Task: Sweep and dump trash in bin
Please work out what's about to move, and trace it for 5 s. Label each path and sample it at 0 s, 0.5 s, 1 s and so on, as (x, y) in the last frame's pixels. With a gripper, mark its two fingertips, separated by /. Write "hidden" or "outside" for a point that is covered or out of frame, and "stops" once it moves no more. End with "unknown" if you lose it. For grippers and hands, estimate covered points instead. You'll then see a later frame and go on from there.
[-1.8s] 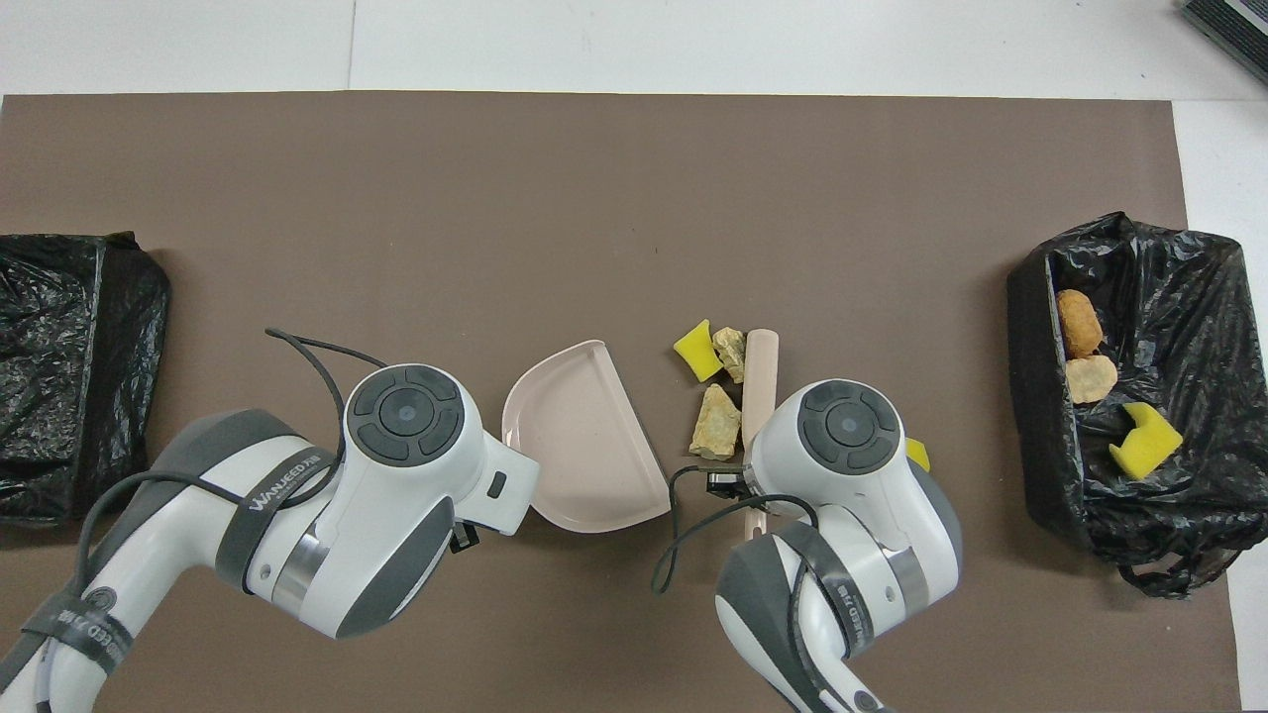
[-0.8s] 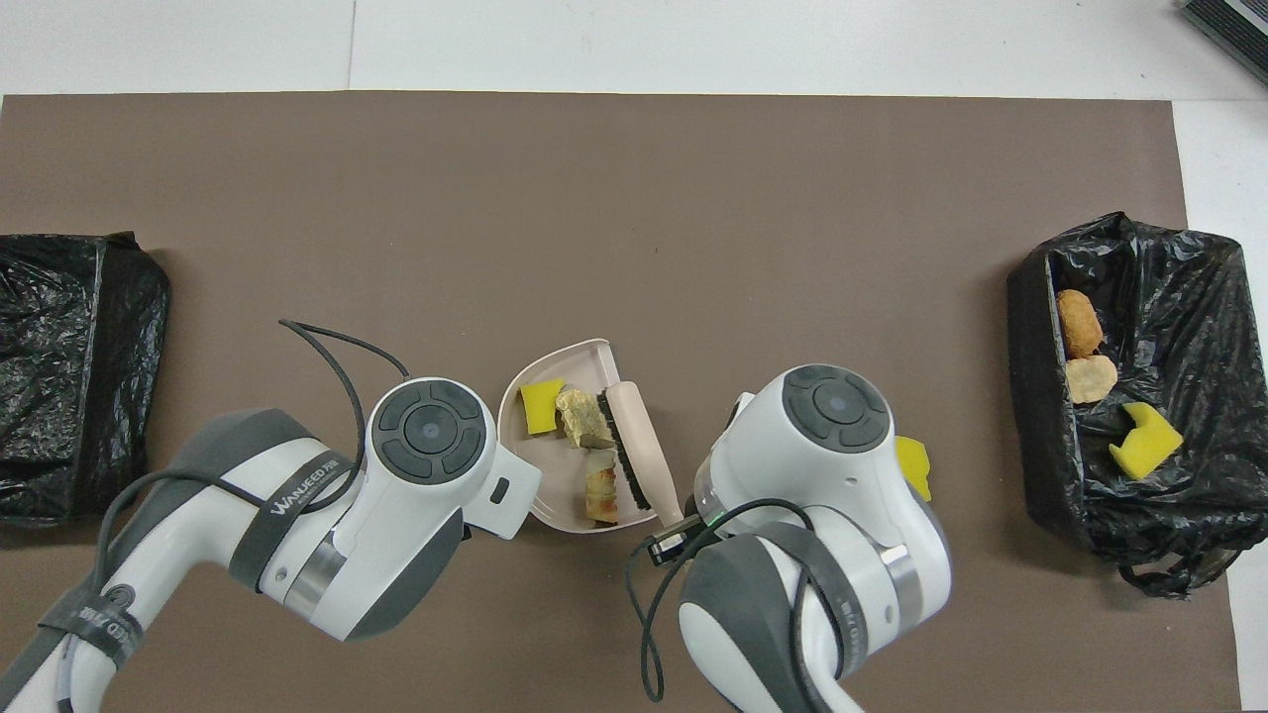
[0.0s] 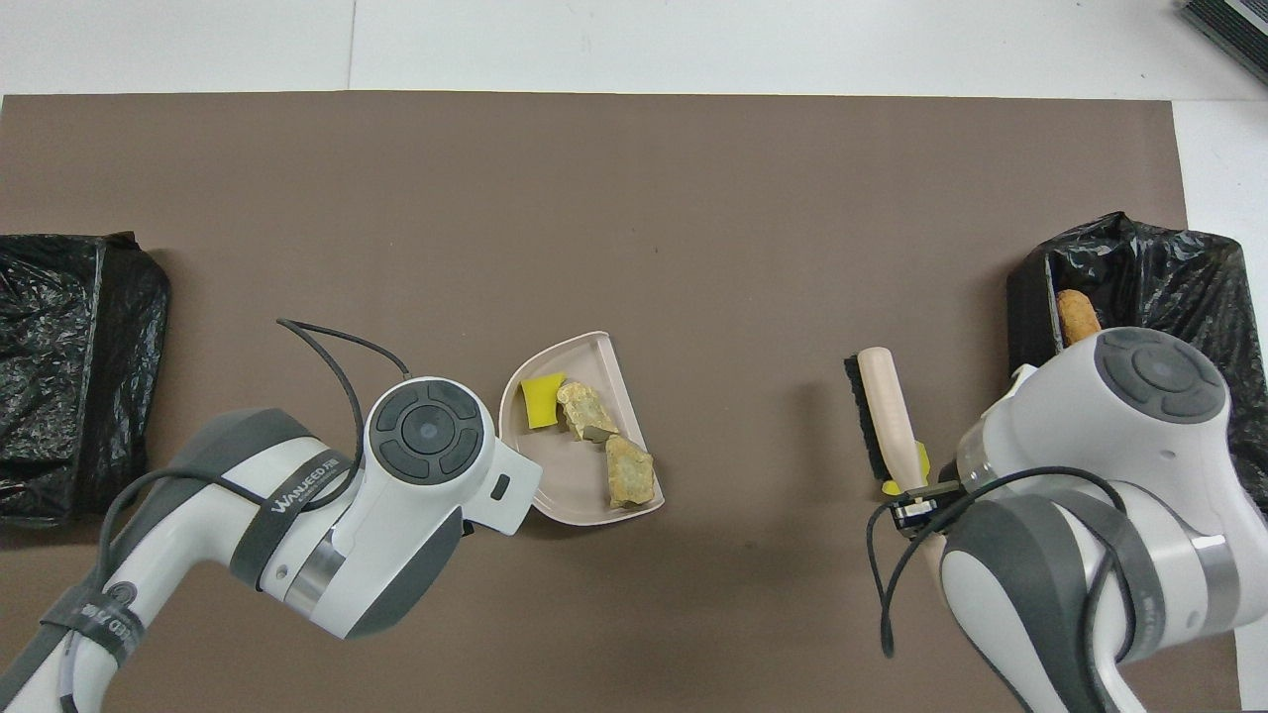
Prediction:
beige dustpan: (557, 436) (568, 436) (574, 441) (575, 442) (573, 440) (567, 440) (545, 427) (536, 415) (499, 399) (387, 374) (197, 364)
beige hand brush: (901, 471) (979, 522) (964, 517) (893, 483) (782, 455) (677, 479) (666, 488) (739, 477) (828, 451) (860, 451) (752, 496)
small yellow-green sponge piece: (541, 398) (553, 400) (557, 406) (557, 404) (560, 400) (557, 386) (544, 368) (538, 352) (504, 330) (397, 300) (212, 285)
larger yellow sponge piece: (907, 467) (907, 467) (907, 467) (853, 435) (750, 410) (627, 421) (595, 420) (594, 387) (565, 363) (463, 344) (289, 337)
rough bread scrap: (584, 410) (596, 410) (600, 416) (600, 414) (602, 412) (593, 403) (587, 388) (564, 371) (530, 350) (424, 323) (248, 311)
tan bread chunk: (628, 471) (640, 471) (644, 477) (644, 477) (642, 475) (620, 483) (590, 474) (583, 456) (552, 436) (444, 417) (266, 412)
robot's left gripper: (444, 489)/(436, 464) (456, 489)/(449, 464) (461, 496)/(453, 471) (460, 492)/(452, 467) (459, 487)/(452, 462) (456, 484)/(449, 459) (433, 469)/(427, 444) (423, 459)/(417, 434) (383, 441)/(377, 415) (254, 416)/(250, 387) (47, 401)/(43, 370)
robot's right gripper: (937, 522)/(914, 526) (1009, 580)/(985, 582) (986, 571)/(963, 570) (912, 534)/(889, 532) (801, 503)/(780, 503) (704, 530)/(684, 534) (693, 538)/(674, 544) (770, 519)/(751, 526) (855, 492)/(835, 496) (901, 493)/(879, 495) (771, 551)/(748, 552)

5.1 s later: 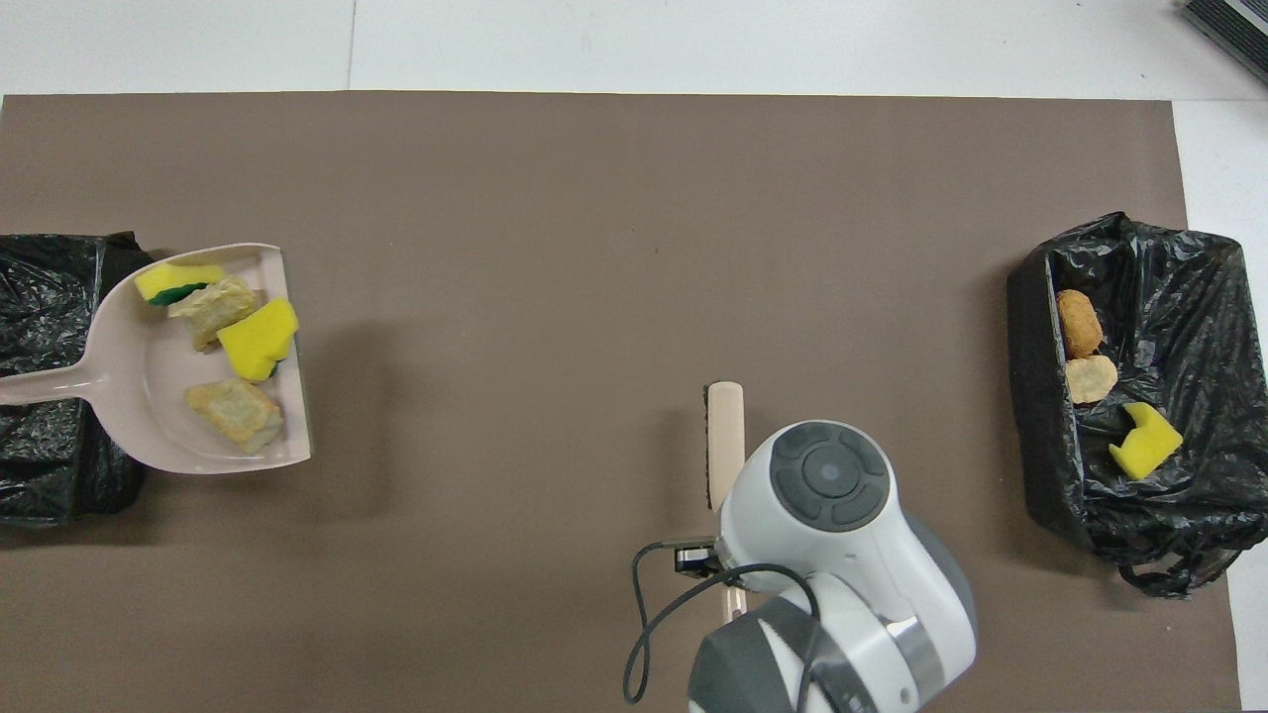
beige dustpan: (162, 362) (53, 390) hidden hidden hidden hidden hidden (212, 345) (373, 321) (497, 292) (554, 271)
beige hand brush: (729, 505) (638, 562) (587, 595) (578, 603) stops
larger yellow sponge piece: (258, 337) (95, 371) (30, 410) (39, 431) (40, 432) (41, 437) (42, 440) (42, 440) hidden (42, 440) (42, 440)
rough bread scrap: (216, 309) (67, 333) hidden hidden hidden (12, 390) (18, 398) hidden hidden (18, 398) (18, 398)
tan bread chunk: (234, 412) (73, 451) hidden (8, 485) (2, 486) (2, 489) (2, 489) (2, 489) hidden hidden (2, 489)
robot's left gripper: (5, 406)/(0, 375) outside outside outside outside outside outside outside (275, 421)/(252, 399) (450, 410)/(424, 399) (540, 374)/(514, 367)
robot's right gripper: (751, 564)/(727, 565) (642, 634)/(619, 635) (603, 652)/(581, 654) (597, 660)/(575, 662) (613, 657)/(556, 662) (675, 581)/(590, 589) (819, 466)/(734, 483) (989, 386)/(903, 403) (1165, 353)/(1071, 357) outside/(1168, 343) outside/(1198, 344)

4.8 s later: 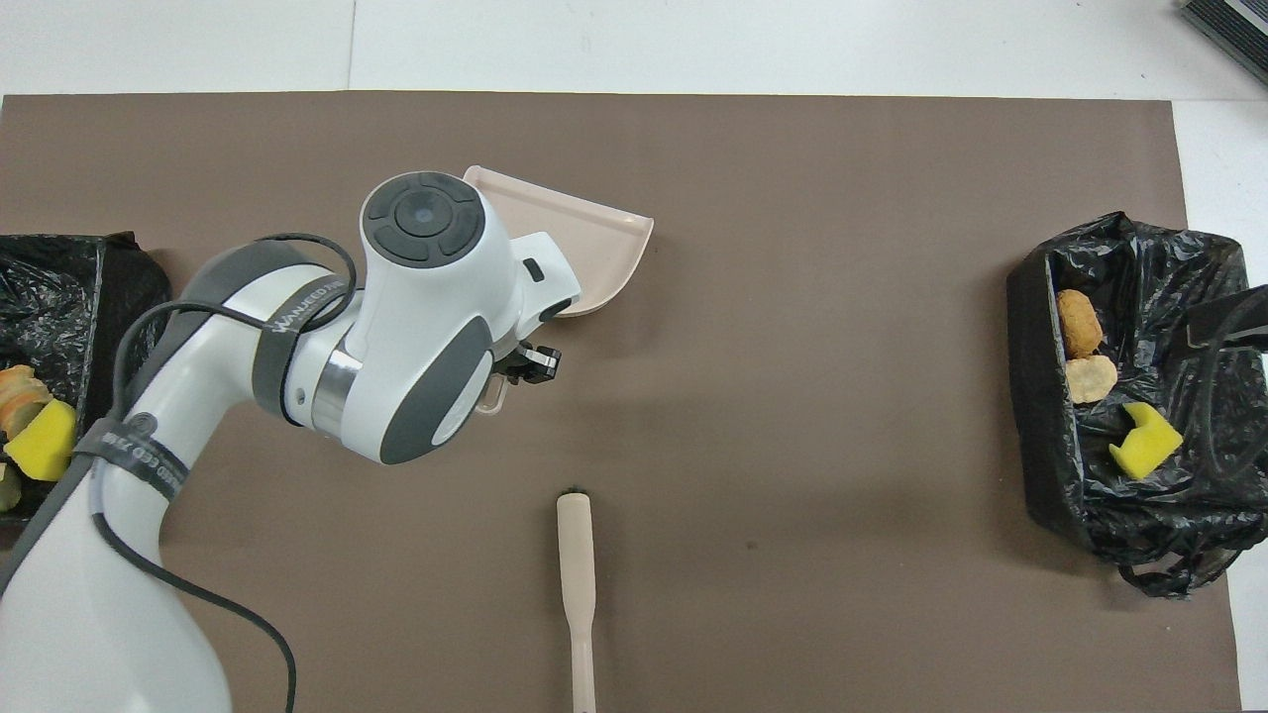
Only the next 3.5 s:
beige dustpan: (543, 265) (570, 278) (591, 293) (594, 311) stops
robot's left gripper: (513, 372)/(486, 365) (564, 391)/(539, 383) (579, 402)/(554, 398) (589, 402)/(543, 397) (469, 367)/(384, 373) (325, 384)/(231, 386) (193, 379)/(80, 373) (144, 334)/(26, 329)
robot's right gripper: outside/(1189, 342) outside/(1199, 345) outside/(1180, 341) outside/(1153, 337) outside/(1164, 343) outside/(1170, 348) outside/(1169, 346) outside/(1164, 324)

